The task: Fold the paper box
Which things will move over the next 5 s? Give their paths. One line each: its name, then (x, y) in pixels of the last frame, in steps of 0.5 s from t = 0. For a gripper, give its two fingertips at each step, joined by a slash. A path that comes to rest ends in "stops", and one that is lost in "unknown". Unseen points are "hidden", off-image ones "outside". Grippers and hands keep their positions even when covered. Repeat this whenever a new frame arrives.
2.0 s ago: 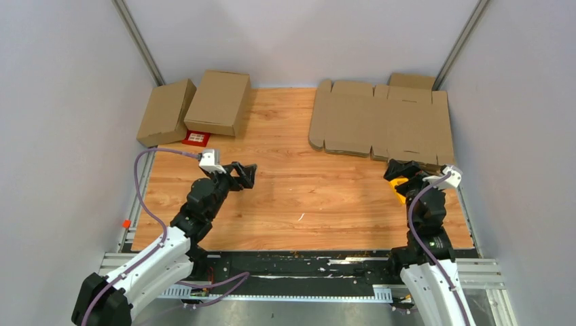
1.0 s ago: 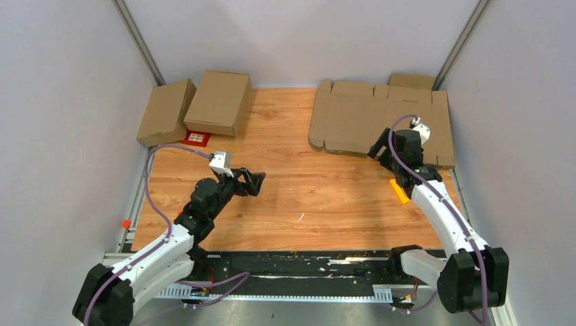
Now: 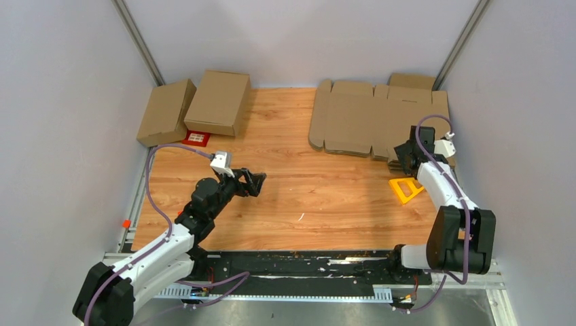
robot's right gripper: (400, 152)/(405, 163) (403, 155)/(405, 162) (404, 155)/(405, 157) (404, 154)/(406, 159) (411, 154)/(414, 161) (411, 157)/(413, 162) (410, 156)/(411, 160) (409, 155)/(410, 159) stops

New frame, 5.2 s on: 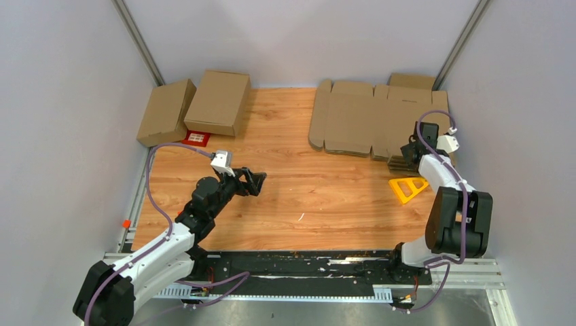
brown cardboard box blank: (382, 121) (380, 118) (372, 118) (352, 122) (347, 131) (342, 140) (330, 142) (318, 147) (311, 174) (308, 177) (308, 177)
robot's left gripper: (244, 169)/(264, 172) (244, 169)/(264, 172) (244, 169)/(264, 172) (241, 169)/(261, 171) (239, 172)/(260, 172) (249, 172)/(269, 173) (246, 170)/(266, 171) (237, 169)/(258, 168) (231, 179)/(251, 175) (229, 187)/(249, 180) (231, 185)/(247, 178)
robot's right gripper: (408, 152)/(410, 156) (407, 156)/(407, 157) (413, 132)/(413, 133) (345, 147)/(347, 149) (355, 159)/(376, 172) (386, 169)/(406, 188) (381, 168)/(384, 170) (369, 155)/(370, 155) (372, 165)/(374, 165) (369, 173)/(371, 173) (369, 174)/(371, 174)

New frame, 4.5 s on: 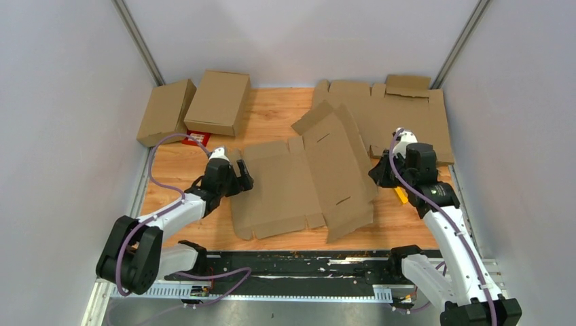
robot's left gripper: (230, 186)/(250, 179) (229, 185)/(247, 178) (236, 176)/(241, 174) (236, 177)/(236, 177) (235, 177)/(235, 177) (234, 177)/(234, 177) (232, 182)/(237, 180) (233, 188)/(234, 188) (235, 176)/(235, 176) (250, 162)/(250, 162) (254, 159)/(254, 159)
robot's right gripper: (370, 172)/(371, 172) (369, 174)/(371, 174) (367, 175)/(370, 175) (361, 176)/(367, 177) (350, 178)/(362, 179) (351, 178)/(362, 179) (354, 176)/(361, 177) (354, 176)/(361, 176) (353, 180)/(359, 181) stops

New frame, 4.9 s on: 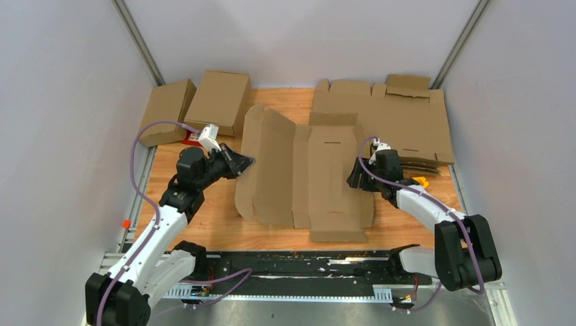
brown cardboard box blank: (306, 174) (302, 163) (299, 154) (299, 152) (299, 150) (297, 149) (295, 147) (301, 132) (301, 135) (295, 139) (290, 140)
robot's left gripper: (254, 159)/(254, 159) (251, 159)/(251, 159) (247, 137)/(247, 137) (260, 152)/(260, 152) (255, 167)/(255, 167) (253, 177)/(253, 177) (252, 167)/(252, 167) (261, 155)/(261, 155) (269, 168)/(269, 168) (254, 173)/(254, 173) (244, 178)/(255, 181)
robot's right gripper: (348, 180)/(363, 182) (364, 172)/(365, 172) (360, 151)/(360, 151) (352, 154)/(353, 154) (352, 156)/(353, 156) (352, 156)/(352, 156) (348, 141)/(349, 141) (339, 131)/(344, 131) (343, 140)/(345, 140) stops

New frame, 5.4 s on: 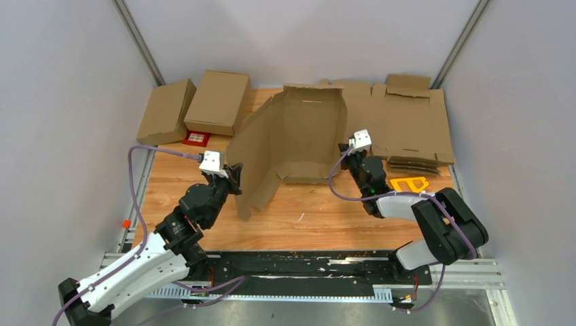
brown cardboard box blank: (288, 143) (293, 145) (298, 147) (299, 150) (299, 150) (299, 150) (300, 147) (305, 147) (308, 150) stops
robot's left gripper: (241, 163)/(241, 163) (252, 167)/(252, 167) (261, 174)/(261, 174) (256, 176)/(256, 176) (256, 176)/(256, 176) (256, 176)/(256, 176) (255, 174)/(255, 174) (262, 168)/(262, 168) (267, 176)/(267, 176) stops
robot's right gripper: (340, 144)/(341, 143) (340, 144)/(341, 143) (337, 146)/(341, 144) (333, 142)/(351, 137) (335, 139)/(362, 134) (340, 128)/(362, 125) (344, 124)/(345, 124) (349, 132)/(349, 132) (351, 143)/(352, 143) (351, 143)/(358, 142) (330, 156)/(352, 152)

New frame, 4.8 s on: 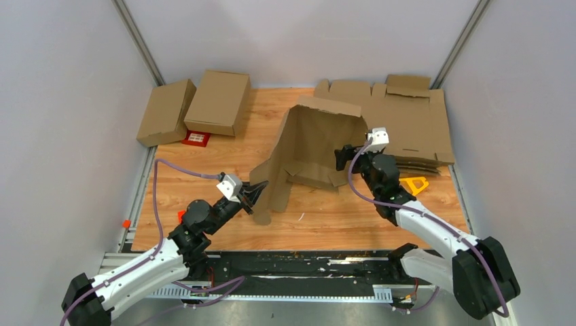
brown cardboard box blank: (311, 153) (307, 151) (307, 151) (305, 152) (297, 152) (291, 154) (291, 157) (291, 155) (290, 154) (290, 154) (279, 152)
robot's right gripper: (336, 150)/(359, 147) (317, 170)/(339, 163) (314, 173)/(335, 165) (313, 176)/(335, 169) (304, 182)/(328, 174) (300, 190)/(323, 178) (305, 191)/(326, 181) (313, 182)/(332, 182) (318, 172)/(335, 178) (313, 168)/(330, 175) (313, 170)/(319, 174)

